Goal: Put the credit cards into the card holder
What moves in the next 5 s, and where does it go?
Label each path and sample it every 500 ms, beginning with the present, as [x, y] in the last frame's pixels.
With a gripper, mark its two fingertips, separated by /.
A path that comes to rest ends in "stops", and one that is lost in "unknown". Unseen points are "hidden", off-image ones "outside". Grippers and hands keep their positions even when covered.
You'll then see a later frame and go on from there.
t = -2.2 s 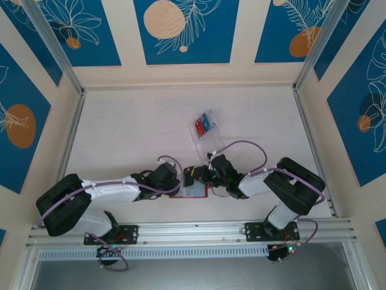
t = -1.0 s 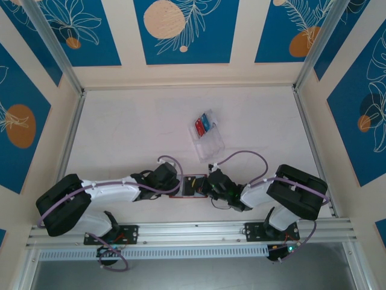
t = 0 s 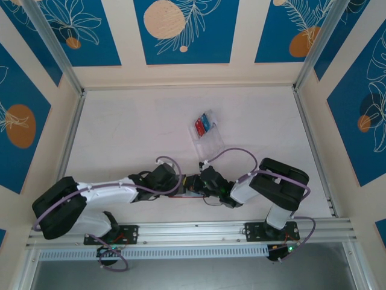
robot's left gripper: [168, 184]/[176, 185] [162, 181]/[166, 181] [165, 187]/[167, 187] stops
robot's right gripper: [185, 181]/[185, 181] [184, 181]/[184, 181] [183, 181]/[183, 182] [181, 182]/[182, 182] [181, 182]/[186, 182] [192, 175]/[199, 175] [194, 180]/[202, 177] [194, 180]/[199, 179] [197, 180]/[202, 178] stops

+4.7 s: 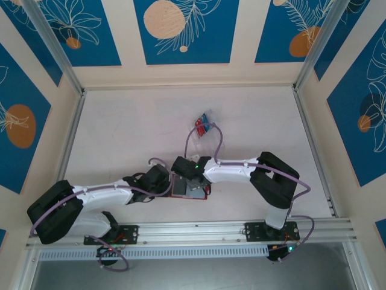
robot's left gripper: [165, 187]/[168, 187] [165, 187]/[168, 187] [165, 187]/[168, 187] [165, 187]/[168, 187] [165, 187]/[168, 187] [166, 187]/[168, 187] [166, 187]/[169, 188] [166, 187]/[169, 188] [166, 187]/[169, 188] [157, 188]/[164, 188] [155, 186]/[166, 187]
robot's right gripper: [199, 179]/[200, 179] [198, 179]/[201, 178] [197, 179]/[198, 179] [196, 178]/[200, 176] [198, 179]/[202, 177] [198, 179]/[200, 178] [197, 179]/[197, 179] [188, 177]/[188, 177] [175, 175]/[179, 175] [166, 172]/[171, 172] [182, 165]/[187, 165]

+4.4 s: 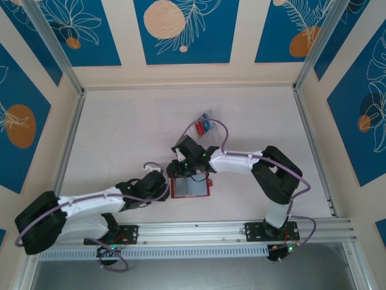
white credit card: [210, 120] [210, 120] [210, 120] [210, 120] [210, 120] [210, 120] [210, 120] [210, 111] [205, 143] [202, 163] [194, 173]
robot's left gripper: [160, 189]/[167, 189] [152, 188]/[162, 189] [169, 182]/[179, 184] [172, 185]/[180, 186] stops
robot's right gripper: [169, 174]/[174, 174] [174, 163]/[178, 163] [206, 150]/[214, 150] [211, 115]/[219, 115] [212, 113]/[219, 113] [211, 116]/[213, 116] [210, 116]/[210, 116] [211, 108]/[211, 108] [209, 132]/[209, 132] [205, 162]/[205, 162] [195, 175]/[196, 175]

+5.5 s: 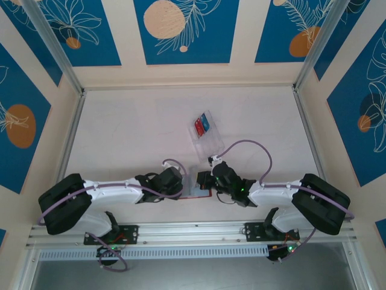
white credit card: [195, 176] [194, 175] [194, 176] [194, 176] [194, 178] [194, 181] [194, 183] [194, 185] stops
robot's right gripper: [198, 175]/[198, 175] [196, 174]/[197, 174] [196, 175]/[197, 175] [196, 175]/[197, 175] [196, 177]/[197, 177] [199, 180]/[199, 180] [199, 182]/[199, 182] [198, 184]/[199, 184] stops

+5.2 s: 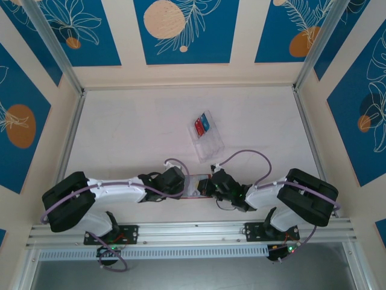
white credit card: [193, 186] [192, 186] [190, 186] [189, 187] [187, 187] [187, 187] stops
robot's right gripper: [199, 185]/[199, 185] [197, 185]/[197, 185] [193, 185]/[194, 185] [191, 185]/[191, 185] [190, 189]/[195, 189] [199, 184]/[200, 184] [197, 186]/[197, 186] [193, 185]/[193, 185] [191, 185]/[193, 184] [197, 176]/[202, 175] [199, 178]/[205, 176]

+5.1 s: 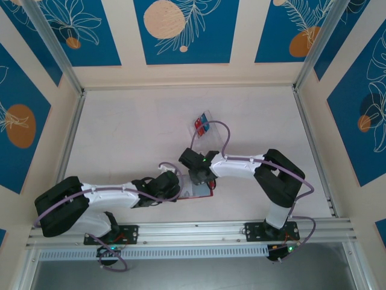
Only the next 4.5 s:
robot's left gripper: [173, 189]/[177, 189] [173, 189]/[177, 189] [173, 189]/[177, 190] [173, 189]/[177, 189] [167, 189]/[173, 190] [164, 185]/[174, 187] [164, 185]/[176, 188] [171, 176]/[181, 178] stops
robot's right gripper: [199, 178]/[205, 176] [200, 177]/[200, 177] [195, 175]/[196, 175] [181, 178]/[185, 177] [182, 168]/[187, 167] [186, 183]/[188, 182] [183, 174]/[188, 173] [204, 130]/[211, 130] [203, 114]/[209, 113] [204, 119]/[209, 118]

